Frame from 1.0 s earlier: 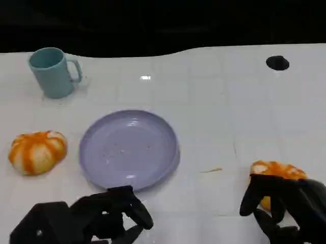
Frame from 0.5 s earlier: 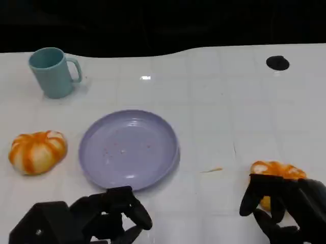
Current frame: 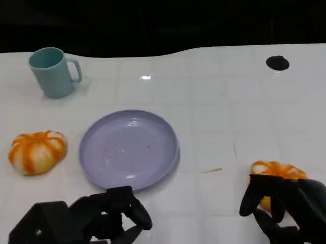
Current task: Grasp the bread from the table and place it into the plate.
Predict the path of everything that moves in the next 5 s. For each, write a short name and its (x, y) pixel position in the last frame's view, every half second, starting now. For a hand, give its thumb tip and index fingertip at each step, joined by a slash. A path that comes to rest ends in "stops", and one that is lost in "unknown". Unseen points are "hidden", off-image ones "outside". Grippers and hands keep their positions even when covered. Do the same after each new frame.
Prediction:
orange-striped bread roll: (278, 186) (278, 186) (278, 186) (278, 186) (278, 186) (272, 180) (268, 171) (238, 159) (201, 147) (164, 135) (149, 152)
left robot hand: (140, 228)/(149, 227) (141, 228)/(150, 228) (140, 228)/(150, 228) (139, 228)/(149, 227) (139, 228)/(149, 227) (140, 228)/(150, 227) (142, 228)/(151, 228) (145, 230)/(155, 229) (148, 232)/(158, 231) (152, 233)/(161, 232) (156, 235)/(166, 234)
right robot hand: (256, 211)/(243, 213) (256, 206)/(238, 203) (265, 212)/(246, 186) (274, 218)/(254, 170) (274, 218)/(256, 169) (260, 204)/(249, 163) (253, 193)/(244, 162) (224, 182)/(214, 154) (188, 170)/(178, 144) (153, 159)/(143, 134) (142, 164)/(125, 129)

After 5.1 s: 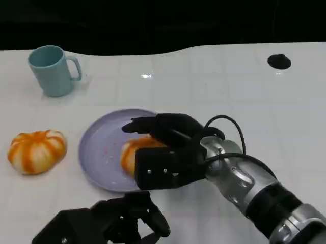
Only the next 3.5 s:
left robot hand: (157, 235)/(167, 234) (157, 234)/(166, 233) (156, 234)/(165, 233) (154, 233)/(164, 232) (151, 232)/(161, 231) (149, 231)/(159, 230) (144, 231)/(154, 231) (141, 230)/(151, 230)
right robot hand: (142, 166)/(123, 129) (153, 177)/(132, 134) (165, 189)/(141, 139) (197, 195)/(177, 166) (238, 196)/(224, 199) (263, 208)/(249, 212) (263, 214)/(250, 216) (259, 216)/(247, 217)

